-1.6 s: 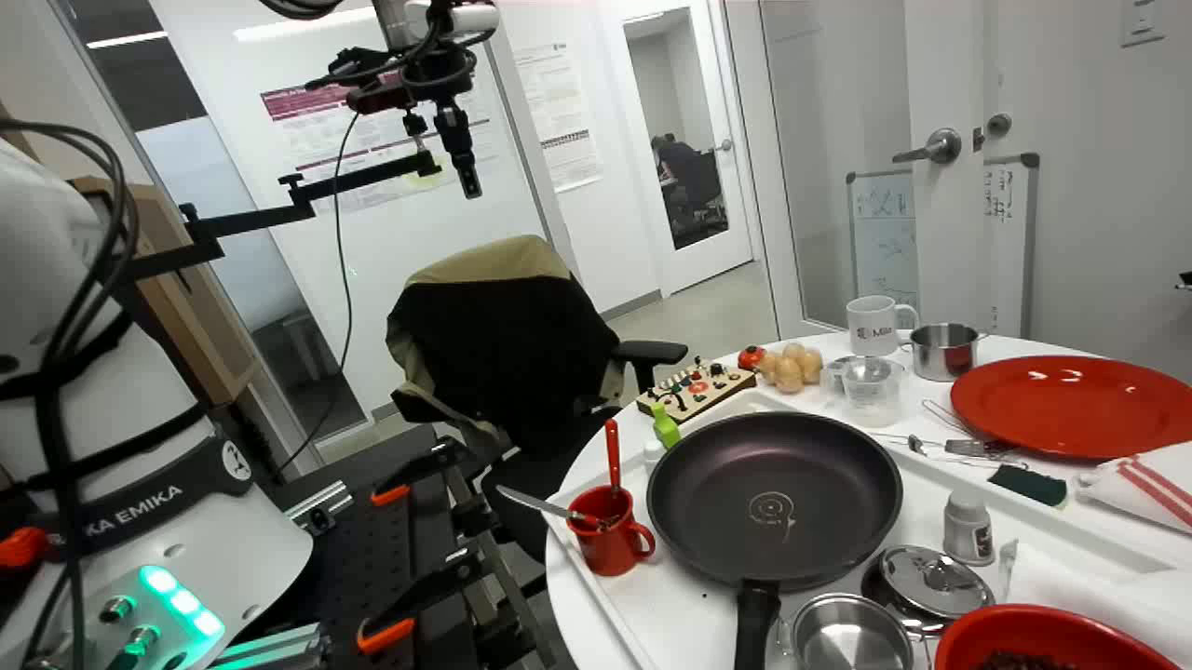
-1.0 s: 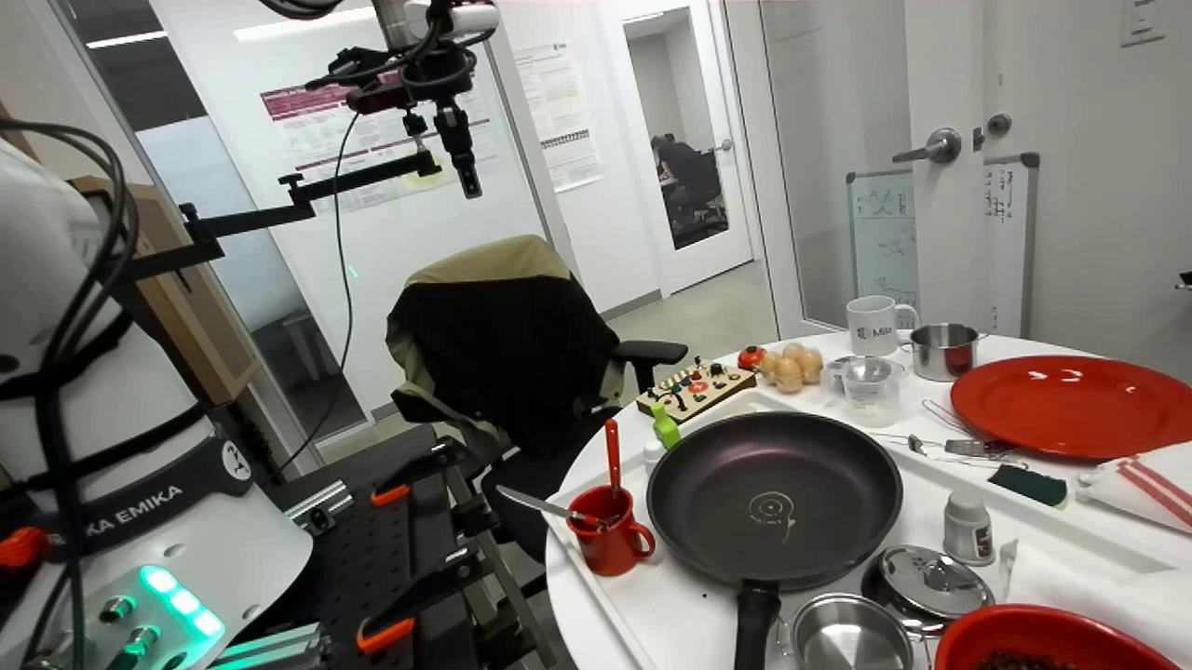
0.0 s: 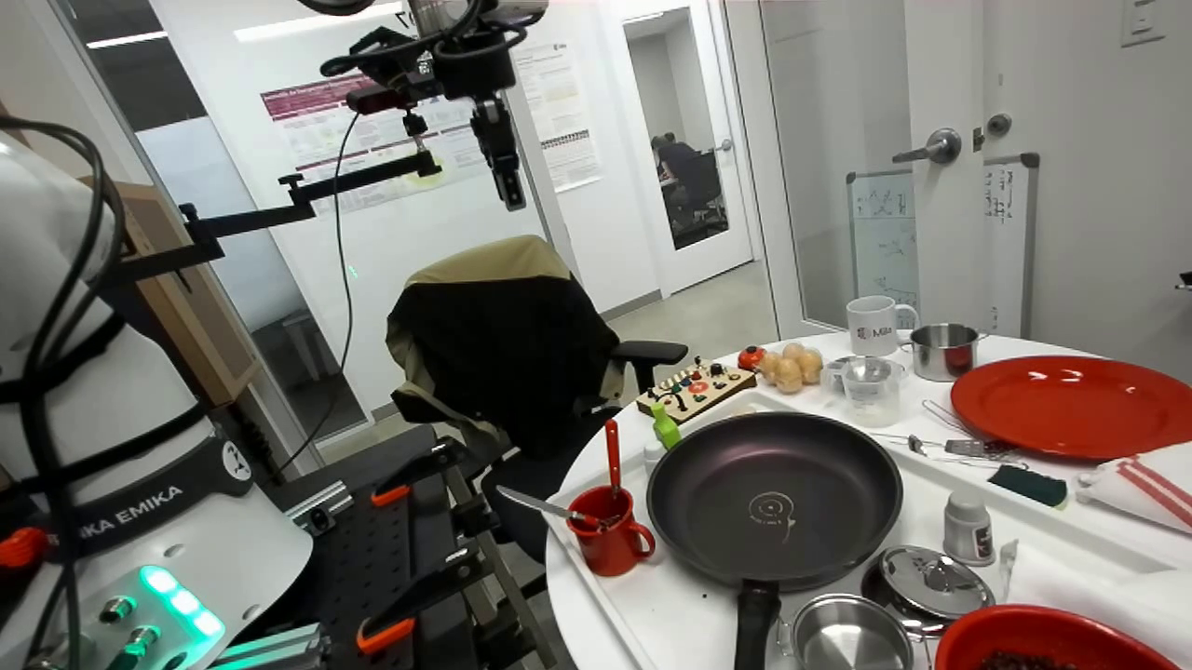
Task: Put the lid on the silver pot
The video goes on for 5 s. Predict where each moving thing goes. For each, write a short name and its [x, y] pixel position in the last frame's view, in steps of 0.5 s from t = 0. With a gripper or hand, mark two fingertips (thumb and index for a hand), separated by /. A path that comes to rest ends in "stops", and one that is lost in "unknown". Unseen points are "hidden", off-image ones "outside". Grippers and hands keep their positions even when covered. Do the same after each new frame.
gripper: [522, 208]/[514, 199] [603, 195]/[580, 190] [785, 194]/[694, 199] [993, 271]/[846, 269] [983, 362]/[859, 347] [973, 382]/[859, 367] [974, 381]/[860, 366] [1037, 400]/[912, 387] [1118, 494]/[985, 476] [1078, 523]/[964, 504] [1069, 520]/[958, 502]

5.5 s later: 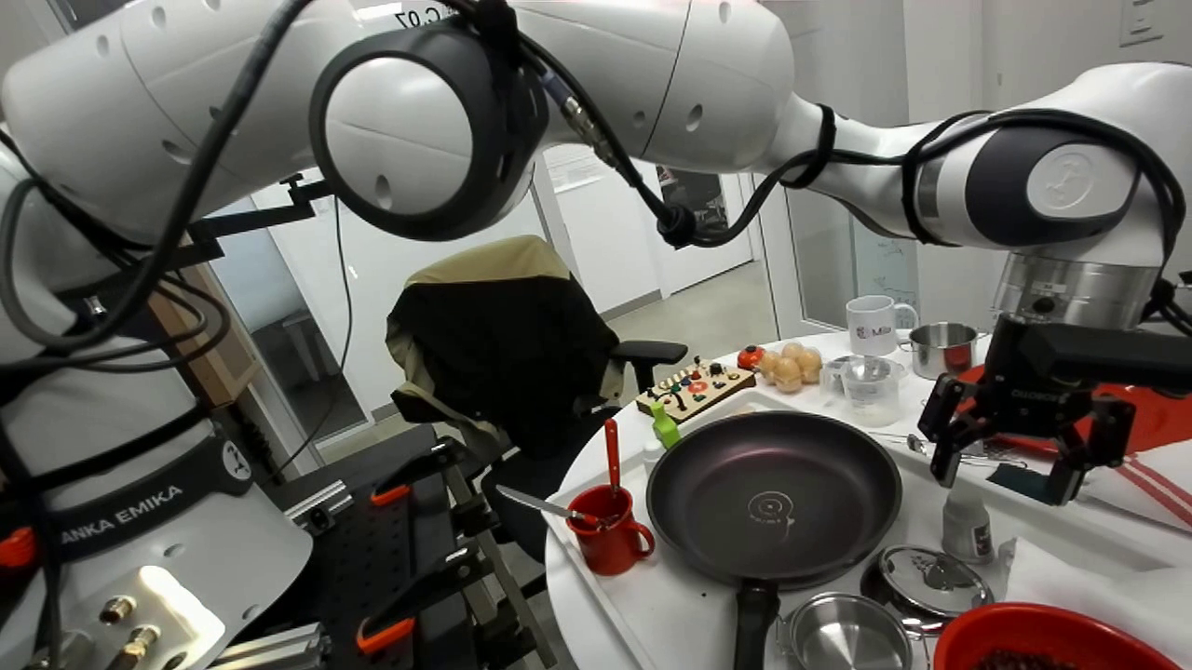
gripper: [1055, 507]/[948, 490] [1023, 514]/[923, 497] [1003, 544]/[907, 526] [976, 575]/[880, 552] [958, 584]/[862, 558] [962, 589]/[864, 564] [963, 577]/[867, 554] [963, 586]/[869, 562] [973, 597]/[879, 572] [970, 590]/[880, 569] [962, 579]/[876, 562]

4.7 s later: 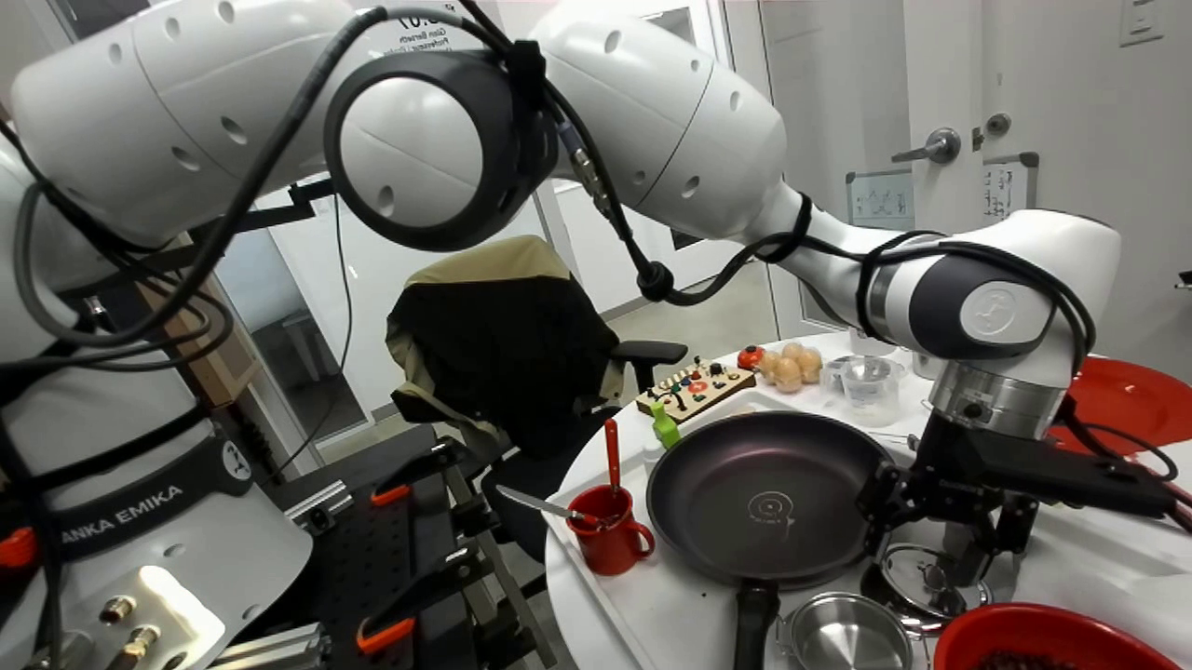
silver pot lid: [935, 581] [935, 581] [935, 581] [934, 581] [930, 584] [917, 591] [913, 593] [927, 585] [954, 568] [975, 550] [953, 528]
grey shaker: [967, 529] [967, 529] [967, 529] [967, 529] [967, 529] [967, 529] [967, 529] [967, 529] [967, 529] [970, 523] [933, 513]
gripper: [965, 583]/[877, 564] [962, 579]/[876, 562] [963, 580]/[877, 564] [959, 583]/[874, 566] [947, 588]/[877, 575] [919, 590]/[899, 586] [911, 588]/[910, 588] [920, 583]/[918, 583] [953, 560]/[952, 560] [977, 541]/[975, 541] [945, 519]/[944, 519]

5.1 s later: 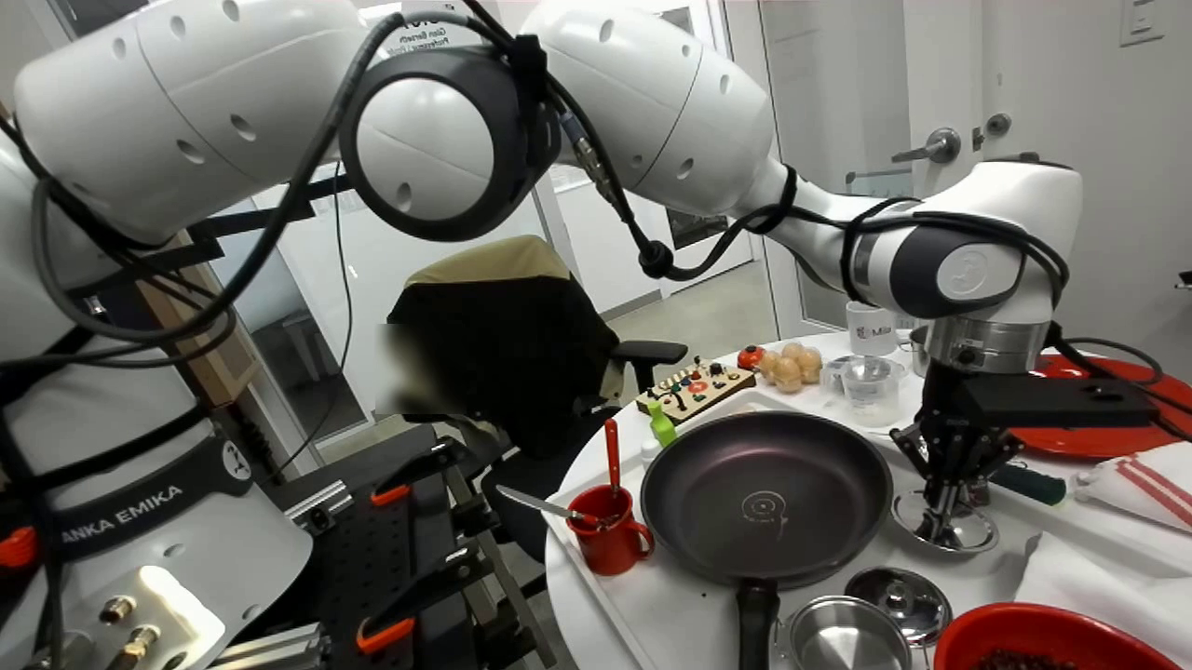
silver pot lid: [944, 521] [957, 498] [952, 493] [919, 515] [886, 537] [844, 574] [814, 605] [813, 621] stops
gripper: [941, 513]/[939, 513] [954, 490]/[952, 490] [962, 471]/[960, 471] [943, 471]/[941, 471] [894, 519]/[892, 519] [850, 564]/[849, 563] [820, 596]/[818, 595] [822, 613]/[820, 611] stops

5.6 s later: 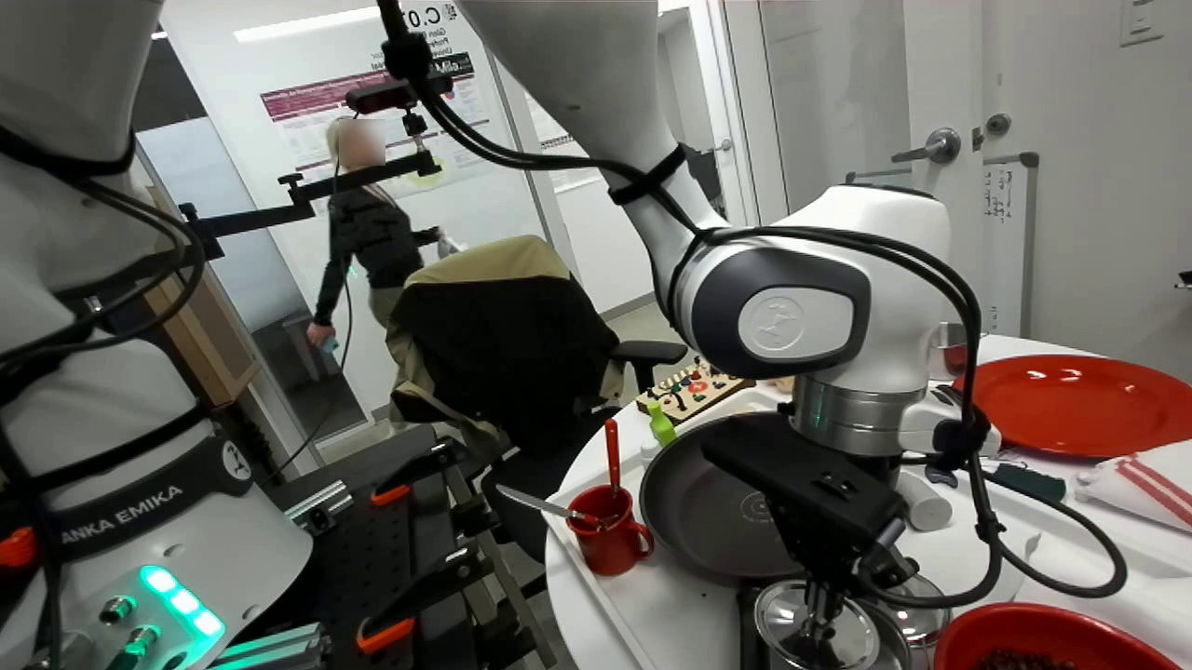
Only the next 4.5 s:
silver pot lid: [816, 627] [822, 624] [835, 636] [843, 642] stops
human hand on the left: [331, 335]/[322, 348] outside [598, 251]/[590, 266] outside outside [702, 262]/[697, 270] outside [1054, 238]/[1026, 259] outside outside
human hand on the right: [440, 231]/[443, 238] [516, 201]/[520, 208] outside [751, 143]/[752, 153] [793, 138]/[795, 149] [867, 103]/[874, 114] [1033, 80]/[1034, 95] outside outside outside
gripper: [825, 619]/[823, 618] [828, 613]/[827, 612] [844, 631]/[843, 630] [851, 638]/[849, 637] [856, 628]/[854, 627] [852, 622]/[850, 621] [848, 624]/[846, 623] [849, 628]/[847, 627] [870, 646]/[835, 621] [899, 656]/[816, 600]

